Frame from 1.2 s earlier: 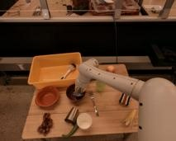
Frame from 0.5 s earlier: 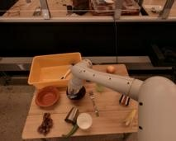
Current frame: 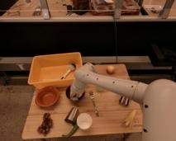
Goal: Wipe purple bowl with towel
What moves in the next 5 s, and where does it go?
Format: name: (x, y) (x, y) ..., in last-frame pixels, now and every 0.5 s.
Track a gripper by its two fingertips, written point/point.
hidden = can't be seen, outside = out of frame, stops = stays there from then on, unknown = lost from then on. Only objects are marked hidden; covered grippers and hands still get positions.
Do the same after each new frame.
dark purple bowl: (75, 93) (76, 93) (77, 92) (76, 93) (74, 95) stops
small blue-grey towel: (75, 98) (78, 95) (78, 93) (73, 96) (73, 99) (77, 99) (75, 98) (70, 98) (74, 100) (75, 96) (70, 96)
robot's right gripper: (74, 96)/(73, 96) (78, 94)/(77, 94) (79, 90)/(78, 90) (71, 93)/(70, 93) (72, 98)/(71, 98) (78, 98)/(77, 98) (74, 93)/(73, 93) (67, 96)/(66, 96) (73, 98)/(72, 98) (76, 93)/(75, 92) (68, 92)/(67, 92)

